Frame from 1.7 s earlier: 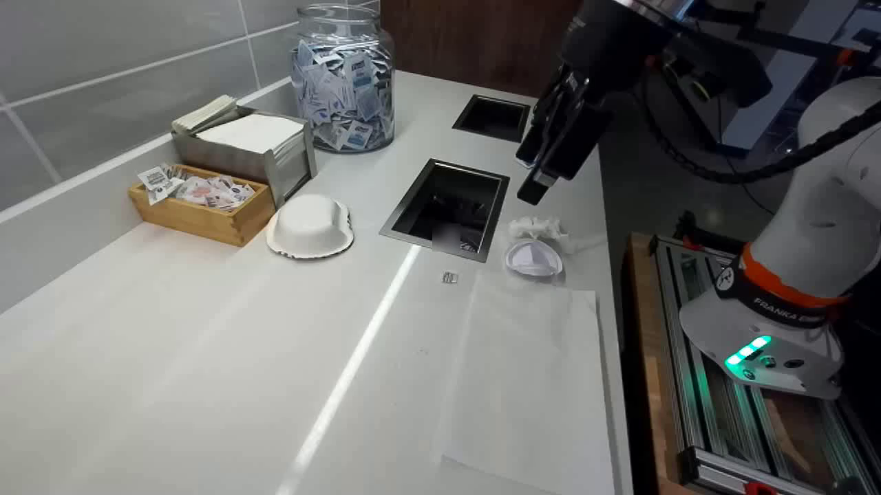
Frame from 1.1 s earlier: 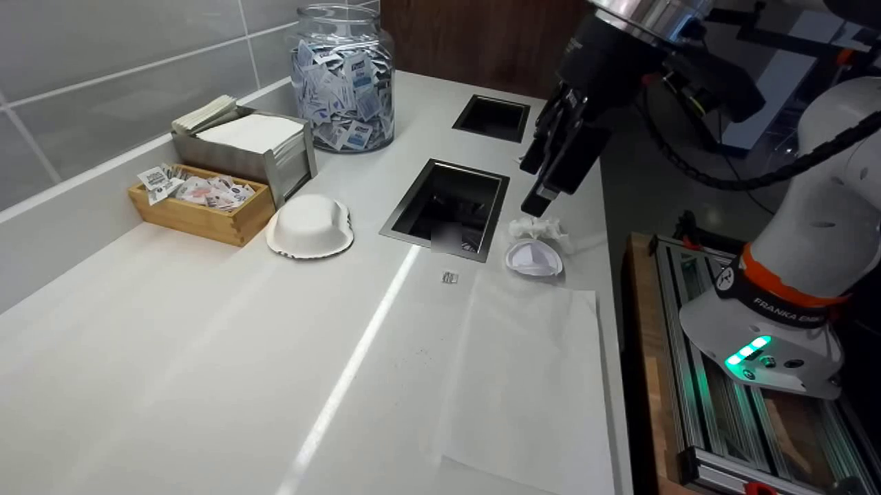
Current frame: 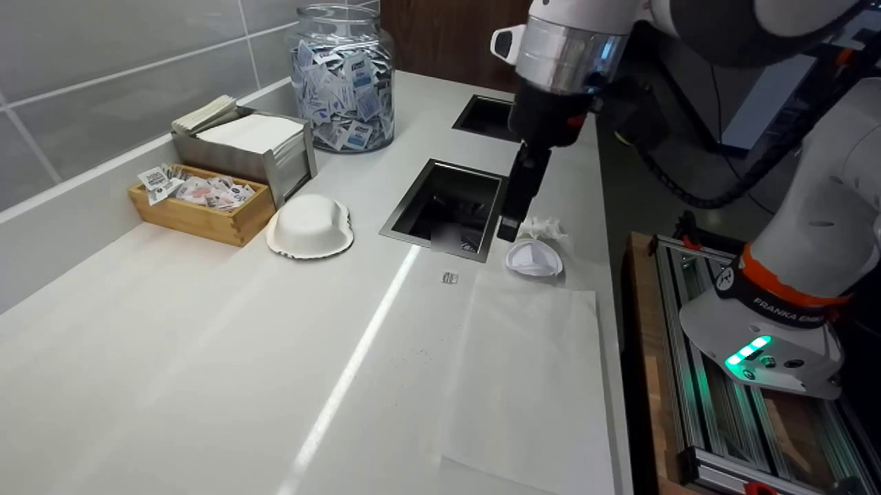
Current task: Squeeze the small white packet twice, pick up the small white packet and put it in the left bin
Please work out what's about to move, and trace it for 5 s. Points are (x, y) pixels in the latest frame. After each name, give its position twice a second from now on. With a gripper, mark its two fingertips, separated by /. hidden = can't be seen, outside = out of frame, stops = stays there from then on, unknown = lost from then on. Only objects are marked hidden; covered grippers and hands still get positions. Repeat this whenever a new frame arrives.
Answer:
gripper: (519, 202)/(506, 237) (504, 216)/(491, 253) (488, 226)/(475, 263) (481, 227)/(467, 264) (467, 238)/(451, 274) (467, 253)/(452, 290) (460, 257)/(445, 294) (451, 274)/(444, 292) (450, 269)/(440, 298) (452, 259)/(438, 299) (453, 261)/(439, 298)

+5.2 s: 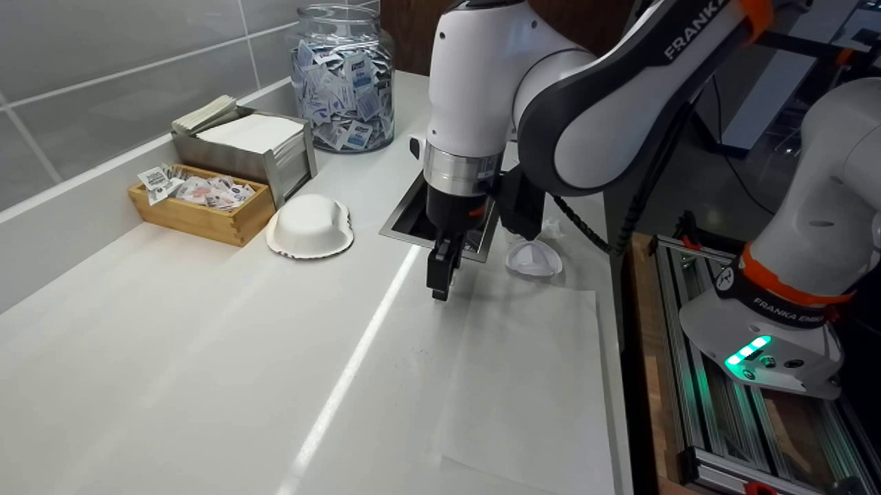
gripper: (452, 266)/(440, 297) (452, 265)/(440, 296) (452, 265)/(441, 293) (451, 269)/(443, 292) (450, 271)/(444, 285) (449, 271)/(444, 282) (448, 272)/(445, 280) (446, 276)/(446, 278) (447, 272)/(444, 279) (449, 254)/(438, 283) (451, 254)/(439, 286)

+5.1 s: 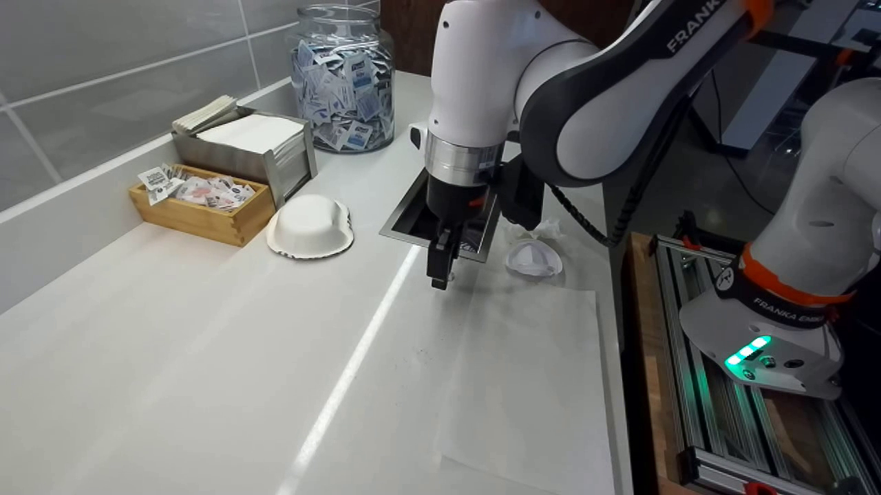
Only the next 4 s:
small white packet: (449, 276) hidden hidden (449, 276) (449, 276) hidden (440, 241) (456, 195) (468, 174)
gripper: (450, 256)/(439, 286) (447, 271)/(444, 279) (446, 274)/(445, 276) (450, 263)/(442, 286) (450, 265)/(443, 286) (446, 275)/(446, 277) (442, 260)/(442, 261) (456, 194)/(455, 195) (484, 168)/(470, 177)

